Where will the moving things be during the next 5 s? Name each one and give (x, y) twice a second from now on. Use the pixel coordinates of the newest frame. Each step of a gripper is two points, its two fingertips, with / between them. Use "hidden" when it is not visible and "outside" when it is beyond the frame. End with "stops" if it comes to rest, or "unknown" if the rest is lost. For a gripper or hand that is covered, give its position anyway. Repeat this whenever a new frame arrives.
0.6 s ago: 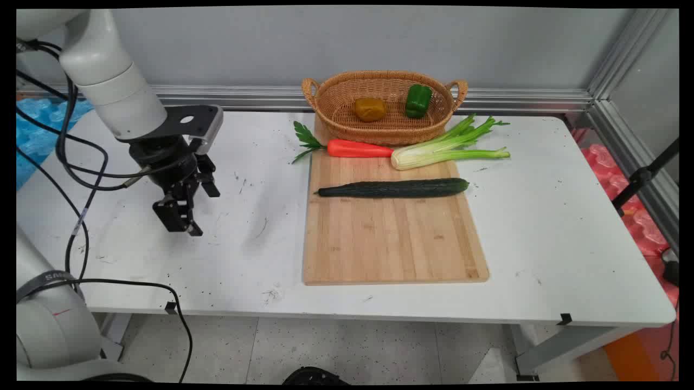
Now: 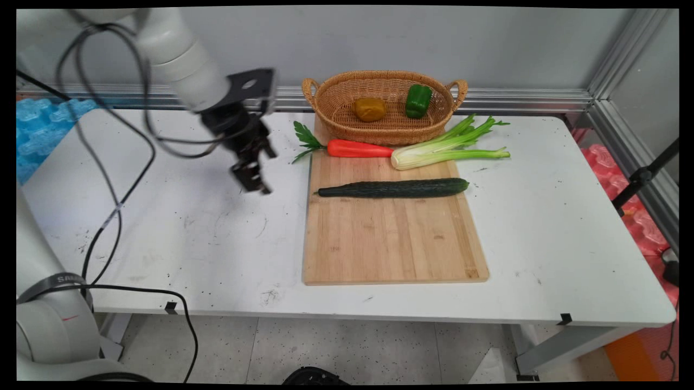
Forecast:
yellow potato: (370, 108) (370, 108) (370, 108) (370, 108) (370, 108) (370, 109) (370, 110) (371, 110) (385, 103) (408, 106) (417, 128)
black robot gripper: (266, 193)/(273, 155) (304, 164)/(308, 129) (343, 135)/(343, 104) (369, 118)/(367, 89) (374, 116)/(372, 89) (374, 117)/(373, 92) (375, 117)/(374, 95) (375, 117)/(374, 99) (391, 111)/(389, 92) (416, 114)/(412, 94) (425, 137)/(421, 115)

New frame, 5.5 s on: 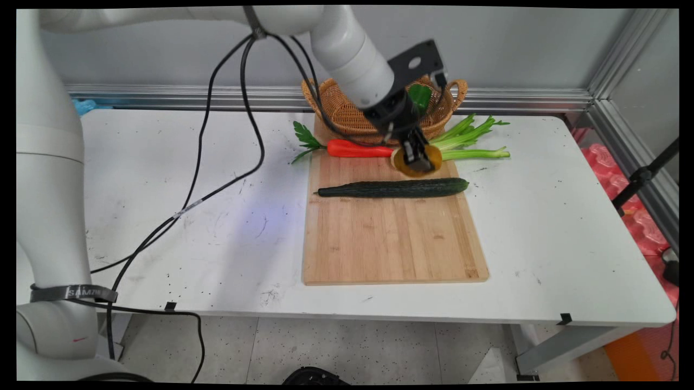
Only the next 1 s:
yellow potato: (418, 160) (420, 189) (425, 208)
black robot gripper: (425, 170)/(422, 146) (426, 202)/(424, 177) (429, 220)/(429, 197)

